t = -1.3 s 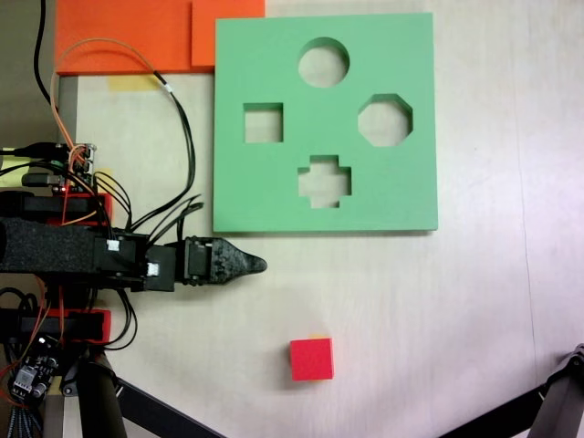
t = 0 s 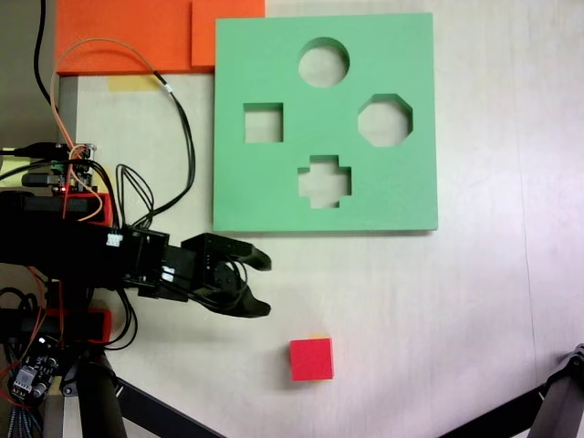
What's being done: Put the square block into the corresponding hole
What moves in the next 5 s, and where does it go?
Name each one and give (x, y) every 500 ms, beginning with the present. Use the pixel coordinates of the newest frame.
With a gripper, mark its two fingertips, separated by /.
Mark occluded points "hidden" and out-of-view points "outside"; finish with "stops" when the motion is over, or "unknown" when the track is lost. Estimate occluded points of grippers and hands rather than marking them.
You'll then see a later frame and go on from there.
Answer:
red cube block: (312, 360) (312, 360) (312, 360) (311, 357) (310, 351) (286, 255) (271, 184) (266, 145) (262, 113) hidden hidden
black robot gripper: (270, 266)/(269, 310) (290, 304)/(284, 373) (307, 326)/(301, 389) (308, 333)/(301, 388) (308, 334)/(301, 376) (280, 239)/(277, 281) (263, 168)/(262, 210) (259, 129)/(257, 170) (256, 98)/(256, 139) (262, 97)/(267, 145) (267, 97)/(277, 151)

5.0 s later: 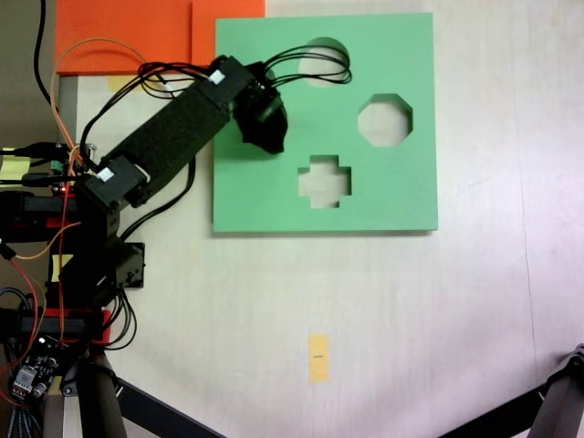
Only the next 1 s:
black robot gripper: (267, 97)/(277, 151) (276, 166)/(282, 199) (285, 235)/(287, 247)

